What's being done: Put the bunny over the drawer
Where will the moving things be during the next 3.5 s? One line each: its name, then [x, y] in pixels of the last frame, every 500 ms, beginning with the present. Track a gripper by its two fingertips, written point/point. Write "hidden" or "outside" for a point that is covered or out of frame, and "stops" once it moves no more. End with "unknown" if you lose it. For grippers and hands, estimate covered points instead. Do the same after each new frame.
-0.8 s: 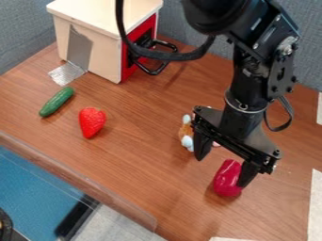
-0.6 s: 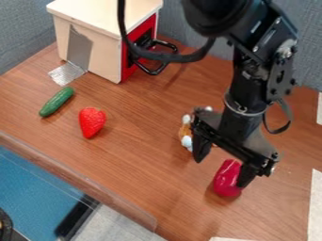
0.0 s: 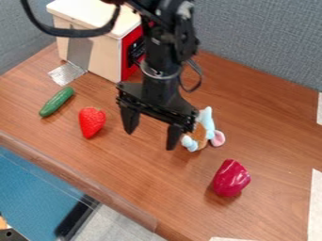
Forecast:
blue and brown plush bunny: [201, 130] [202, 131] [208, 133] [190, 94] [156, 28] [126, 3] [99, 6] [101, 4]
black robot gripper: [129, 133]/[170, 149] [156, 129]/[193, 143] [180, 137]/[209, 150] [170, 103]/[194, 113] [137, 39]/[158, 45] [109, 16]/[128, 20] [85, 19]/[102, 22] [79, 1]/[110, 5]

